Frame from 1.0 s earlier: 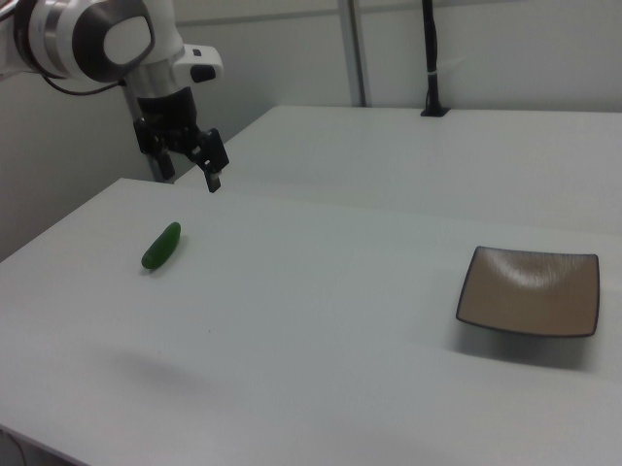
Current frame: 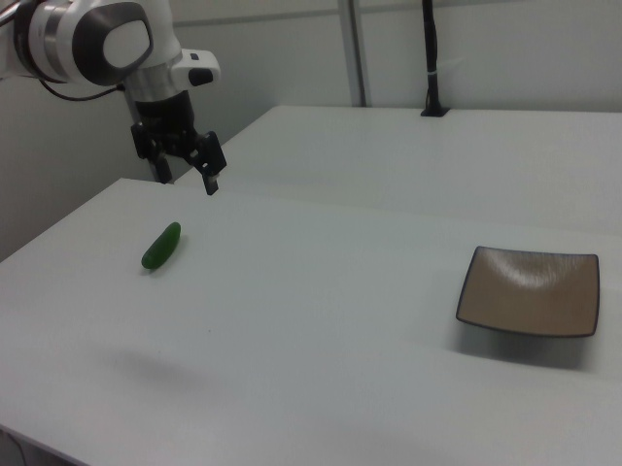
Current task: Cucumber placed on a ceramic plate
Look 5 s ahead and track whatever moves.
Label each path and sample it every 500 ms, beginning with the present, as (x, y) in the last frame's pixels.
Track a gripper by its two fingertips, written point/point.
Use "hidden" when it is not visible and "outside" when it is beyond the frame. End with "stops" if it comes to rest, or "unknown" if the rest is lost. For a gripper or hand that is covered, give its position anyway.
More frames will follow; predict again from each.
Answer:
green cucumber: (162, 247) (162, 247) (162, 247) (162, 247) (162, 247) (162, 247) (162, 246) (161, 235) (161, 224) (189, 199) (217, 174)
gripper: (212, 192)/(170, 181) (184, 184)/(142, 176) (167, 188)/(131, 181) (169, 209)/(135, 204) (176, 238)/(143, 236) (178, 246)/(146, 244) (178, 249)/(149, 248) (172, 250)/(158, 250) (168, 230)/(154, 230) (176, 179)/(161, 176) (187, 156)/(169, 152)

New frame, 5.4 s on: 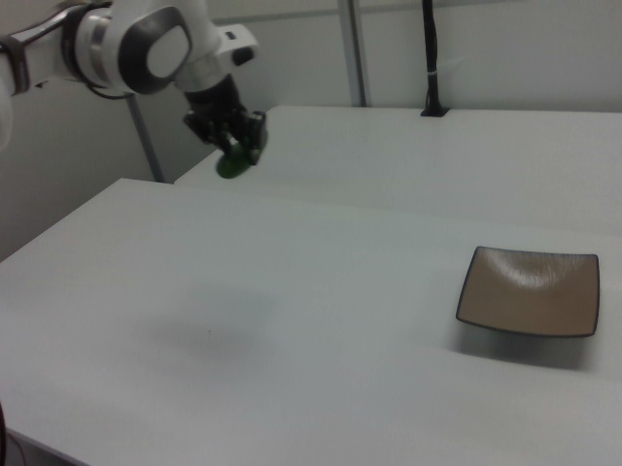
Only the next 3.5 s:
green cucumber: (242, 151) (364, 186) (470, 219) (495, 249) (520, 278) (531, 291) stops
gripper: (256, 162)/(236, 160) (374, 197)/(350, 198) (491, 226)/(466, 228) (528, 266)/(504, 269) (539, 285)/(509, 289) (547, 249)/(496, 261) (452, 185)/(398, 193) (295, 187)/(244, 180)

